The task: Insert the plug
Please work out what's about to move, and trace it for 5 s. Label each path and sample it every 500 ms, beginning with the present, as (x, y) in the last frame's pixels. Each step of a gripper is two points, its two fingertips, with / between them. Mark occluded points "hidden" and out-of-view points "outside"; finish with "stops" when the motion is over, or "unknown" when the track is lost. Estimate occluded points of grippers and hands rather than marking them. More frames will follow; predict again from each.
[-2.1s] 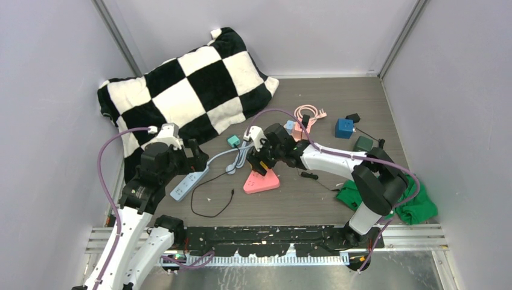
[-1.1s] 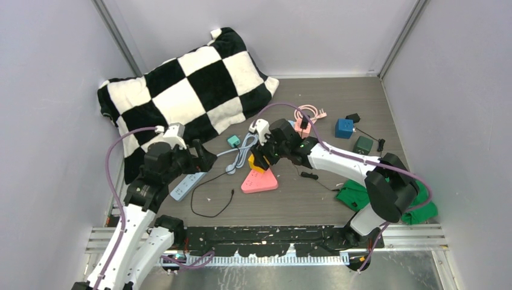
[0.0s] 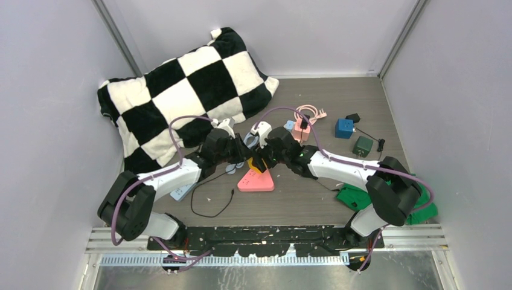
pink triangular power strip: (256, 181) (259, 184) (263, 186) (271, 181) stops
yellow cube plug adapter: (256, 164) (259, 166) (263, 167) (270, 163) (272, 160) stops
dark green cube plug adapter: (363, 146) (363, 146) (363, 146) (363, 146) (363, 146) (363, 146) (363, 146) (361, 145) (357, 143) (327, 134) (282, 150)
robot's left gripper: (249, 155)/(252, 154) (249, 151)/(253, 150) (224, 145)/(238, 142) (216, 152)/(233, 151) (206, 160)/(229, 162) (206, 161)/(228, 166) (207, 162)/(228, 167) (207, 161)/(228, 167) (207, 161)/(228, 167) (208, 162)/(229, 167) (227, 163)/(242, 164)
robot's right gripper: (254, 165)/(264, 155) (254, 164)/(265, 155) (263, 168)/(272, 157) (268, 163)/(277, 151) (277, 148)/(296, 135) (334, 119)/(359, 123) (354, 133)/(377, 140) (353, 144)/(374, 151) (351, 144)/(366, 149) (322, 133)/(338, 134) (278, 160)/(290, 151)

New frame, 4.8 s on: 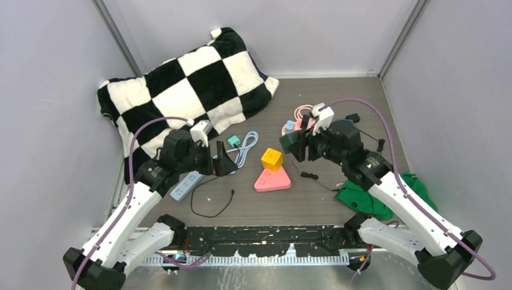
dark green cube plug adapter: (291, 143) (263, 167) (256, 173) (255, 174) (256, 171) (257, 166) (253, 179) (248, 188) (244, 176) (240, 159) (241, 161)
robot's left gripper: (219, 164)/(237, 166) (239, 163)/(250, 162) (245, 165)/(253, 161) (253, 171)/(259, 168) (249, 167)/(258, 169) (238, 166)/(240, 196) (245, 167)/(242, 198) (248, 168)/(242, 200) (251, 176)/(244, 198) (237, 155)/(242, 172) (225, 150)/(239, 155)
robot's right gripper: (289, 147)/(303, 141) (265, 175)/(274, 161) (256, 180)/(264, 164) (256, 180)/(263, 164) (256, 180)/(264, 165) (262, 169)/(267, 163) (259, 181)/(260, 179) (253, 188)/(255, 187) (252, 190)/(253, 188) (272, 169)/(283, 162) (292, 161)/(312, 160)

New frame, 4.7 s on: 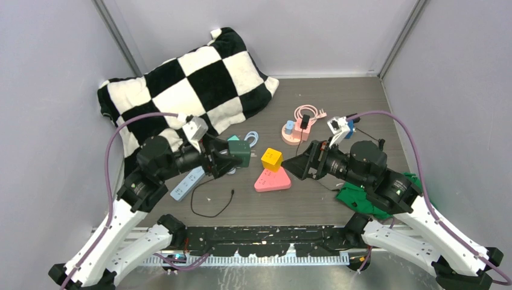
dark green cube plug adapter: (238, 153) (242, 165) (246, 175) (253, 176) (257, 176) stops
robot's left gripper: (233, 145)/(242, 158) (223, 156)/(237, 159) (240, 172)/(254, 175) (248, 173)/(262, 177) stops
robot's right gripper: (282, 163)/(298, 158) (293, 163)/(315, 163) (296, 167)/(319, 168) (300, 170)/(322, 171) (303, 171)/(325, 173) stops

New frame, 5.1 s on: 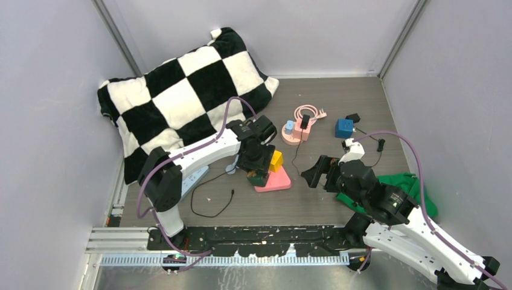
robot's left gripper: (251, 172)/(265, 175) (251, 171)/(265, 175) (251, 170)/(266, 174) (250, 170)/(265, 174) (251, 171)/(265, 175) (254, 171)/(268, 176) (259, 172)/(273, 178) (261, 170)/(275, 176) (262, 169)/(276, 174) (254, 172)/(269, 176) (260, 171)/(274, 174)
robot's right gripper: (304, 174)/(326, 175) (304, 174)/(326, 176) (304, 174)/(326, 176) (304, 174)/(326, 176) (304, 175)/(326, 177) (303, 175)/(325, 177) (300, 176)/(321, 178) (293, 170)/(307, 175) (287, 176)/(299, 182) (286, 167)/(301, 169) (283, 173)/(295, 160)

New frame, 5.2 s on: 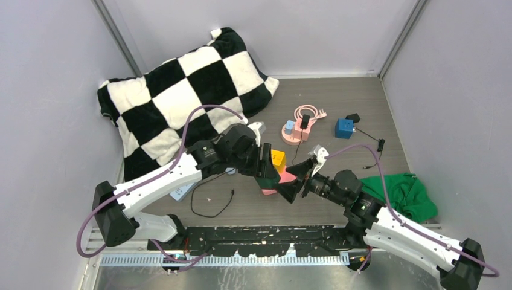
dark green cube plug adapter: (267, 178) (269, 177) (270, 179) (270, 179) (267, 176) (255, 177) (258, 181) (261, 180) (260, 178) (258, 175) (260, 173)
robot's left gripper: (261, 171)/(274, 173) (263, 170)/(276, 172) (263, 174)/(276, 175) (266, 179)/(276, 179) (262, 175)/(274, 176) (248, 174)/(262, 176) (252, 180)/(265, 181) (254, 177)/(268, 178) (253, 174)/(267, 175) (250, 170)/(264, 172) (255, 170)/(269, 173)
robot's right gripper: (273, 184)/(286, 168) (265, 184)/(273, 171) (266, 186)/(273, 171) (266, 189)/(272, 174) (272, 185)/(287, 171) (290, 172)/(309, 172) (293, 177)/(303, 178) (289, 179)/(296, 180) (285, 178)/(291, 179) stops

